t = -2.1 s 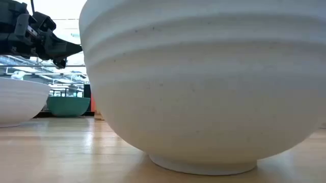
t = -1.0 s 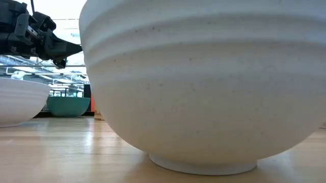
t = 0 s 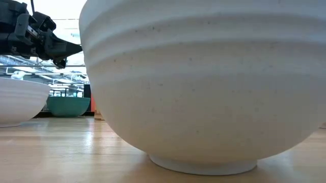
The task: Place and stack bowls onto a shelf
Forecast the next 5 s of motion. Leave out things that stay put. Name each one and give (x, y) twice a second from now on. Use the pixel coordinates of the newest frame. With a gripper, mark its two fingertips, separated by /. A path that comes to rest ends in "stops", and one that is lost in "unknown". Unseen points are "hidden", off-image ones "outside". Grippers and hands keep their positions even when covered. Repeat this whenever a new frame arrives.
robot's left gripper: (82, 49)/(82, 49) (82, 49)/(82, 48) (83, 49)/(83, 48) (84, 44)/(84, 44) (85, 42)/(84, 41) (72, 26)/(72, 25) (72, 23)/(72, 20) (43, 51)/(42, 46) (34, 68)/(31, 64) (35, 79)/(34, 76) (31, 90)/(29, 88)
robot's right gripper: (247, 70)/(247, 70) (247, 70)/(247, 70) (247, 70)/(247, 70) (247, 70)/(247, 70) (247, 66)/(247, 66) (247, 48)/(247, 48) (248, 43)/(248, 43) (252, 33)/(252, 33) stops

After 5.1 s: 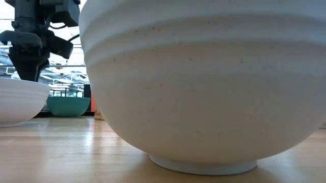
white ribbed bowl: (6, 102) (8, 100) (16, 102) (44, 75) (110, 8) hidden hidden hidden hidden hidden hidden
robot's left gripper: (30, 92)/(28, 90) (37, 98)/(34, 97) (33, 105)/(32, 105) (55, 81)/(55, 80) (113, 35)/(113, 34) (135, 41)/(135, 41) (144, 53)/(144, 53) (145, 74)/(145, 74) (146, 86)/(146, 86) (142, 99)/(142, 99) (142, 104)/(142, 104)

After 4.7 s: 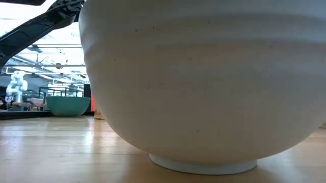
robot's left gripper: (141, 104)/(141, 104) (141, 104)/(141, 104) (140, 105)/(140, 105) (138, 94)/(138, 94) (133, 69)/(135, 69) (114, 59)/(117, 59) (83, 66)/(87, 66) (61, 73)/(65, 73) (62, 89)/(64, 89) (63, 96)/(64, 96) (66, 102)/(67, 103)
robot's right gripper: (252, 31)/(252, 31) (252, 31)/(252, 31) (252, 31)/(252, 31) (252, 31)/(252, 31) (252, 31)/(252, 31) (253, 31)/(253, 31) (253, 31)/(253, 31) (253, 31)/(253, 31) (253, 29)/(253, 29) (255, 27)/(255, 27) (256, 25)/(256, 25)

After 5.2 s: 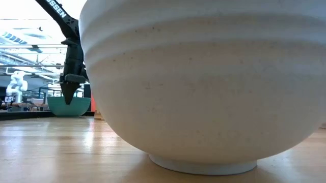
robot's left gripper: (68, 105)/(69, 105) (68, 107)/(68, 107) (71, 76)/(71, 76) (100, 36)/(100, 36) (132, 37)/(132, 37) (146, 49)/(146, 49) (151, 65)/(151, 65) (146, 76)/(146, 76) (141, 88)/(141, 88) (139, 89)/(139, 89) (135, 88)/(135, 87)

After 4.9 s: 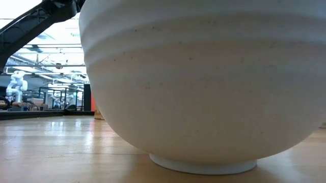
robot's left gripper: (137, 89)/(138, 88) (146, 75)/(147, 74) (146, 75)/(147, 74) (145, 75)/(146, 75) (144, 77)/(145, 76) (133, 88)/(133, 88) (141, 80)/(142, 80) (140, 63)/(141, 62) (135, 31)/(135, 29) outside outside
robot's right gripper: (255, 26)/(255, 26) (255, 26)/(255, 26) (255, 26)/(255, 26) (255, 26)/(255, 26) (257, 22)/(257, 22) (257, 22)/(257, 22) (257, 22)/(257, 22) (257, 22)/(257, 22) (252, 25)/(252, 25) (255, 9)/(255, 9) (254, 5)/(254, 5)

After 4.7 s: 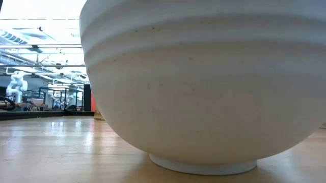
white speckled ribbed bowl: (209, 80) (209, 80) (209, 80) (209, 80) (209, 80) (209, 80) (209, 80) (209, 80) (209, 80) (222, 79) (216, 69)
robot's left gripper: outside outside outside outside outside outside (84, 9)/(62, 9) (99, 13)/(80, 19) (104, 12)/(83, 18) (105, 28)/(82, 35) (134, 79)/(118, 84)
robot's right gripper: (254, 8)/(254, 8) (254, 5)/(254, 5) outside stops

